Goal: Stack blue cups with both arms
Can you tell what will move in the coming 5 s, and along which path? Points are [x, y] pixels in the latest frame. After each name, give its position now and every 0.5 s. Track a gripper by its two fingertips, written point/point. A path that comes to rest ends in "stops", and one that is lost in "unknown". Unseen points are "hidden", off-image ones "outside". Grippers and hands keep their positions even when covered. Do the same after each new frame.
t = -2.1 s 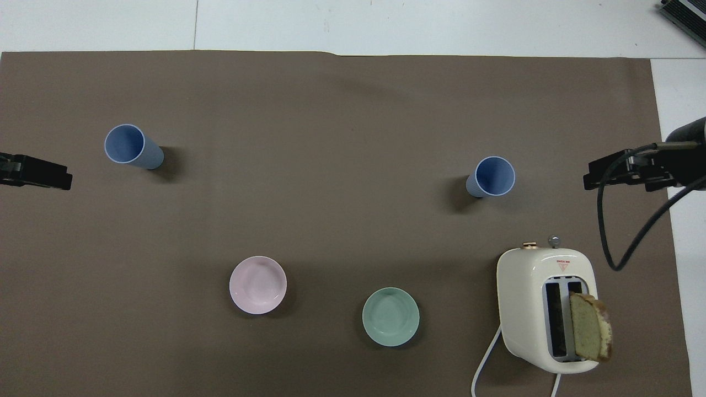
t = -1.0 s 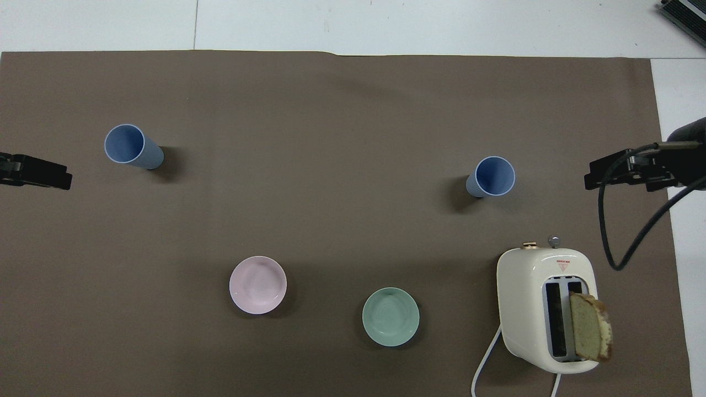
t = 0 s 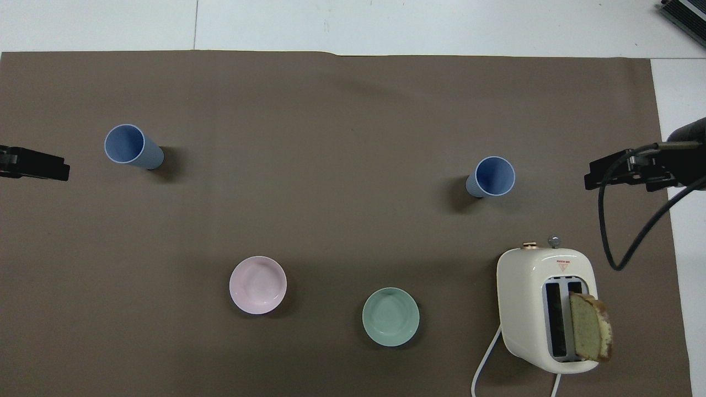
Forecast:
blue cup: [134, 147] [134, 147] [134, 147] [134, 147] [134, 147] [140, 147] [176, 155] [275, 189] [324, 216] stops
robot's left gripper: [60, 171]/outside [59, 161]/outside [66, 138]/[3, 133] [95, 123]/[43, 117] [123, 139]/[82, 134] [118, 146]/[113, 146] [152, 148]/[150, 147] [263, 188]/[261, 188] [318, 214]/[308, 212] [313, 201]/[271, 198] [194, 185]/[146, 180]
robot's right gripper: [647, 184]/[589, 183] [647, 184]/[589, 183] [647, 184]/[589, 183] [647, 184]/[589, 183] [647, 184]/[589, 183] [647, 184]/[589, 183] [647, 184]/[589, 182] [645, 185]/[588, 184] [645, 186]/[587, 185] [643, 181]/[586, 179] [613, 182]/[563, 181]

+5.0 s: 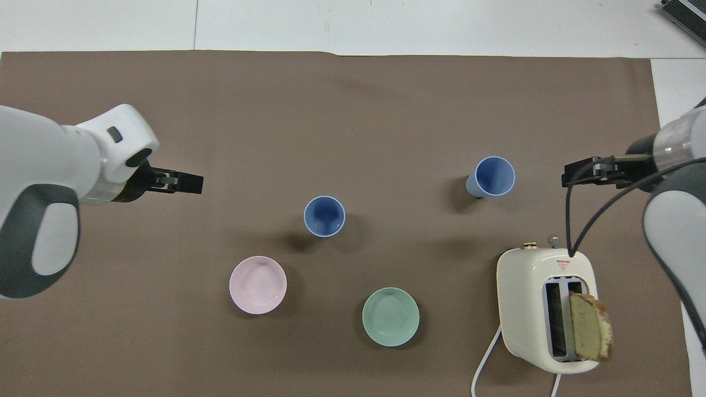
blue cup: [491, 178] [491, 178] [491, 178] [491, 177] [497, 175] [489, 169] [456, 161] [352, 176] [322, 202] [323, 208] [323, 215]
robot's left gripper: [202, 185]/[154, 181] [86, 173]/[27, 170] [58, 173]/outside [61, 180]/outside stops
robot's right gripper: [619, 182]/[568, 181] [555, 175]/[513, 176] [538, 177]/[499, 176] [520, 179]/[508, 178] [512, 177]/[509, 177] [526, 169]/[523, 169] [481, 165]/[478, 165] [375, 182]/[372, 182] [347, 204]/[344, 204] [350, 210]/[347, 210] [363, 209]/[341, 210]

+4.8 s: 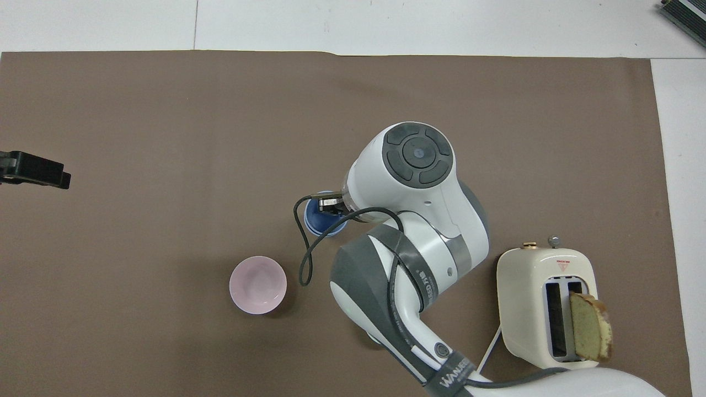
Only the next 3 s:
robot's right gripper: [353, 211]/[344, 212] [390, 198]/[345, 199] [479, 176]/[425, 172] [602, 188]/[539, 184] [679, 185]/[618, 186] [673, 190]/[612, 193] [670, 189]/[609, 191]

